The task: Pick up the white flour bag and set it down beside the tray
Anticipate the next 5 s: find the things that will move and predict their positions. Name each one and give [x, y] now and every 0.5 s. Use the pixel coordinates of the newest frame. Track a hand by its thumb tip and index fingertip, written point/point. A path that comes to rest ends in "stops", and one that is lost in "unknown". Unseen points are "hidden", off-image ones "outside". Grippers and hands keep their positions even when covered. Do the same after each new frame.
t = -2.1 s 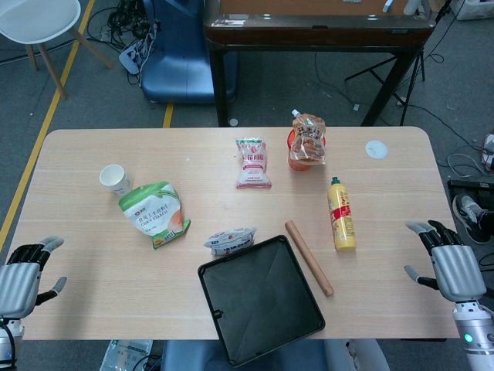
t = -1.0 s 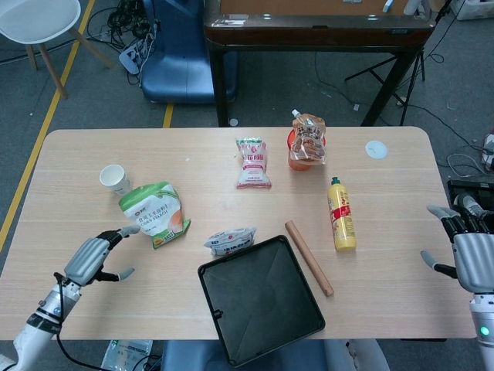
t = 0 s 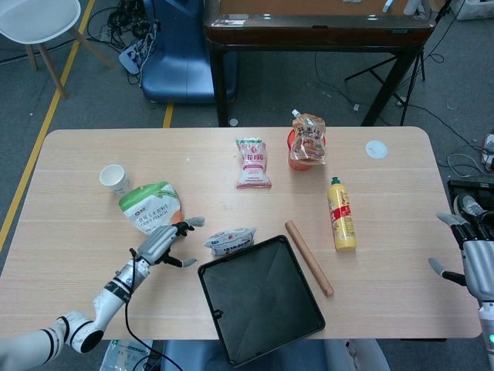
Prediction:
white flour bag: [230, 242] [230, 242] [230, 242] [230, 241] [230, 240] [225, 233] [221, 244] [218, 257] [205, 263] [193, 265] [194, 260]
left robot hand: [195, 260]/[204, 222] [210, 259]/[217, 222] [222, 257]/[229, 222] [228, 255]/[234, 223] [230, 253]/[235, 227] [226, 243]/[234, 219] [218, 247]/[229, 227] [213, 251]/[224, 235] [201, 254]/[208, 234] [192, 257]/[198, 237] [192, 252]/[196, 233]
right robot hand: [430, 259]/[437, 215] [433, 262]/[441, 217] [438, 263]/[446, 218] [441, 263]/[450, 218] [443, 263]/[452, 218] [442, 261]/[452, 216] [437, 261]/[446, 217] [440, 264]/[449, 219] [444, 266]/[455, 221] [445, 266]/[455, 221] [447, 266]/[459, 220]

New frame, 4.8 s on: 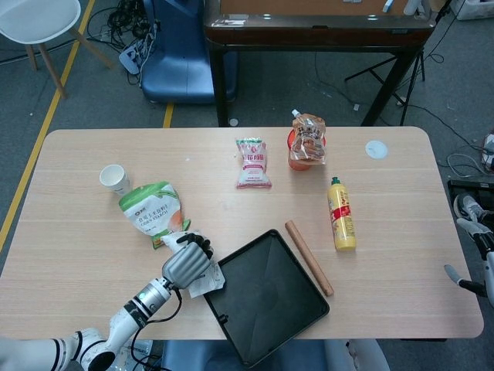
white flour bag: [194, 263] [194, 256] [199, 265] [196, 261] [195, 258] [201, 256] [210, 247] [204, 240] [207, 242] [211, 245] [214, 247]
left robot hand: [192, 254]/[197, 234] [191, 250]/[194, 230] [197, 260]/[200, 242] [195, 256]/[198, 238] [194, 253]/[196, 235] [197, 252]/[202, 232] [201, 254]/[208, 230] [204, 255]/[207, 227] [208, 256]/[210, 228] [210, 258]/[215, 220] [207, 263]/[214, 221]
right robot hand: [446, 266]/[457, 220] [449, 266]/[462, 220] stops

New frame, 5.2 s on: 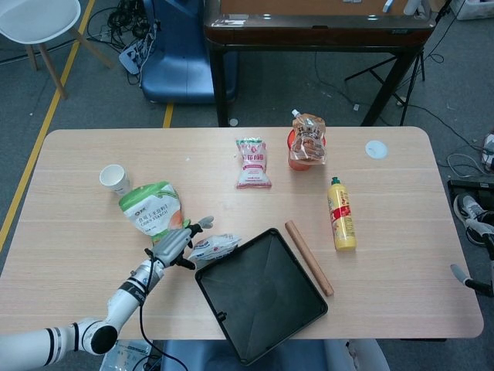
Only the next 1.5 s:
left robot hand: [206, 265]/[213, 221] [191, 252]/[198, 208] [162, 236]/[165, 184] [112, 211]/[101, 165]
right robot hand: [452, 265]/[465, 221] [449, 264]/[463, 219] [444, 263]/[456, 217] [432, 261]/[440, 216]

